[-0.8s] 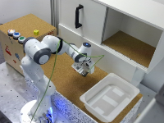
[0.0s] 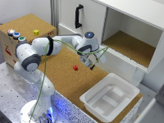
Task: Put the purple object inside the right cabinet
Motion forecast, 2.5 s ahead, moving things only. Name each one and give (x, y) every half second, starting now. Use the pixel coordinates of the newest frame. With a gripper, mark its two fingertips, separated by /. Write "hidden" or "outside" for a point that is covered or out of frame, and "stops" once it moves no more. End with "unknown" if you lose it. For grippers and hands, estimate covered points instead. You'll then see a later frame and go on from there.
gripper: (99, 59)/(97, 57) (111, 52)/(109, 50) (120, 49)/(117, 47) (123, 49)/(121, 47) (125, 49)/(120, 44) (116, 49)/(109, 43)

